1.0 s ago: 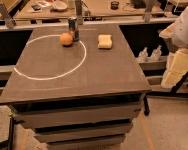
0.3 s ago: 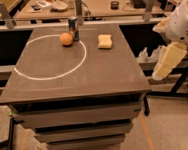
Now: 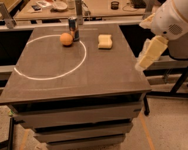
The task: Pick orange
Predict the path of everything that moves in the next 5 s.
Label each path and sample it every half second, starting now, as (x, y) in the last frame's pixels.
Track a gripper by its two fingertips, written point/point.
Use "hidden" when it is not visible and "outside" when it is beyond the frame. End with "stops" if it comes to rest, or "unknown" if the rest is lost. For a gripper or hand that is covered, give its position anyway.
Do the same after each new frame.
robot gripper: (138, 69)/(139, 63) (118, 62)/(119, 57) (111, 60)/(112, 55) (98, 55)/(99, 50) (84, 47)/(86, 42) (72, 40)/(75, 35) (65, 39)/(68, 34) (60, 41)/(63, 36) (57, 44)/(61, 37) (56, 45)/(61, 37) (56, 46)/(61, 37)

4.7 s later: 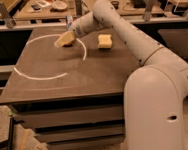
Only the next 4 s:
orange: (66, 39) (66, 39) (66, 39) (66, 39) (66, 39) (66, 39) (65, 35) (65, 28) (65, 21)
blue and silver can: (71, 27) (73, 27) hidden hidden hidden (90, 29) (95, 28) (101, 27) (108, 27)
robot gripper: (56, 46)/(61, 37) (56, 45)/(61, 37) (57, 45)/(62, 36) (58, 45)/(62, 36) (58, 46)/(62, 37) (59, 45)/(62, 37) (59, 40)/(62, 32) (59, 33)/(62, 25) (60, 25)/(63, 17)

